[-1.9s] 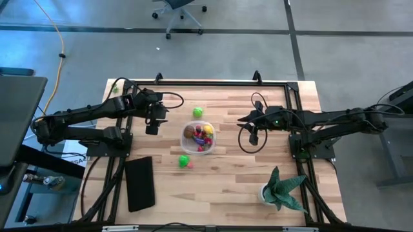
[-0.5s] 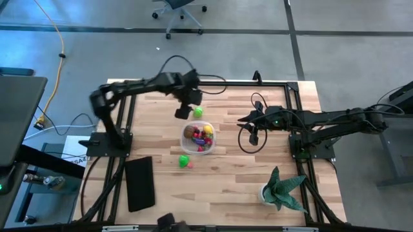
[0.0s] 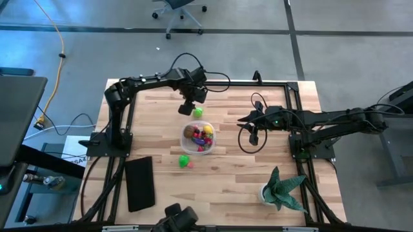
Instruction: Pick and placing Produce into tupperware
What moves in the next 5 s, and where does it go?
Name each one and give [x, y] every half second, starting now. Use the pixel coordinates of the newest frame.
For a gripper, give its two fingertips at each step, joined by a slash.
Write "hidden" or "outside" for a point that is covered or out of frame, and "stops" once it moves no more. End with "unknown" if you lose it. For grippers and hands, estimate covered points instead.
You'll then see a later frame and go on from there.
light green toy fruit: [197, 112] [197, 112] [198, 112] [198, 113] [199, 113] [199, 108] [194, 116] [191, 135] [189, 141] stops
robot's left gripper: [197, 102]/[194, 108] [197, 102]/[194, 111] [198, 109]/[194, 117] [199, 110]/[196, 118] [200, 110]/[197, 117] [200, 105]/[197, 113] [195, 106]/[192, 115] [193, 133]/[190, 142] [192, 138]/[189, 147] stops

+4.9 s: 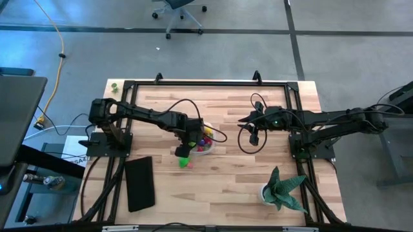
bright green toy fruit: [183, 160] [183, 160] [183, 160] [183, 160] [183, 160] [183, 161] [182, 163] hidden hidden [177, 169] [178, 168]
small pink toy fruit: [190, 165] [190, 165] [190, 165] [190, 165] [190, 165] [192, 167] [198, 172] stops
robot's left gripper: [194, 139]/[191, 148] [193, 138]/[190, 148] [193, 136]/[191, 145] [174, 144]/[177, 154] [180, 150]/[187, 157] [180, 155]/[188, 162] [181, 159]/[189, 166] [181, 159]/[187, 169] [177, 163]/[183, 172] [174, 162]/[180, 173] [173, 160]/[180, 173]

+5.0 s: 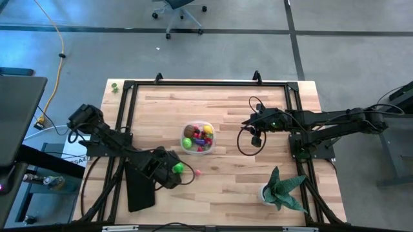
bright green toy fruit: [178, 168] [179, 166] [180, 164] [181, 163] [181, 163] [181, 162] [181, 162] [181, 160] [184, 153] [188, 146] hidden
robot's left gripper: [173, 160]/[180, 173] [176, 159]/[184, 171] [177, 156]/[185, 168] [178, 155]/[186, 168] [178, 157]/[184, 167] [178, 157]/[184, 166] [179, 157]/[184, 165] [179, 157]/[184, 165] [180, 152]/[185, 160] [190, 133]/[196, 142] [196, 136]/[201, 144]

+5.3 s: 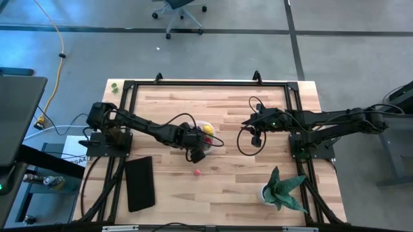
robot's left gripper: [196, 138]/[201, 146] [196, 139]/[200, 147] [196, 138]/[201, 147] [197, 135]/[202, 145] [193, 152]/[194, 164] [197, 168]/[197, 179] [198, 168]/[197, 179] [198, 170]/[197, 181] [199, 171]/[198, 179] stops

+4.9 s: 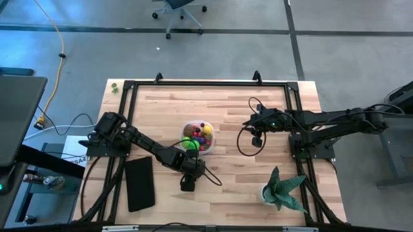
robot's left gripper: [199, 172]/[198, 177] [199, 169]/[198, 174] [200, 141]/[200, 147] [200, 127]/[201, 132] [199, 125]/[200, 130] [199, 126]/[199, 131] [199, 126]/[199, 131] [199, 126]/[200, 131] [199, 124]/[200, 131] [196, 111]/[197, 121] [182, 76]/[187, 85]

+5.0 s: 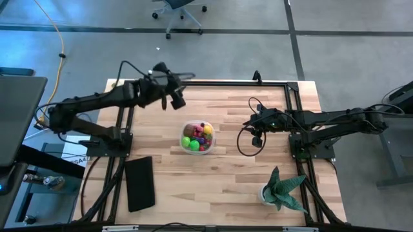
robot's left gripper: [182, 76]/[187, 85] [177, 89]/[181, 98] [179, 90]/[181, 96] [159, 88]/[159, 89] [150, 97]/[150, 97] [137, 104]/[137, 104] [138, 108]/[138, 108] [149, 111]/[149, 111] [154, 112]/[154, 112] [159, 116]/[159, 116] [160, 120]/[160, 120]
robot's right gripper: [242, 128]/[243, 125] [242, 128]/[243, 125] [242, 128]/[243, 125] [242, 128]/[243, 125] [242, 127]/[243, 124] [237, 129]/[238, 126] [261, 109]/[260, 108] [276, 102]/[276, 102] [277, 105]/[277, 105] [268, 113]/[268, 113] [258, 123]/[258, 123]

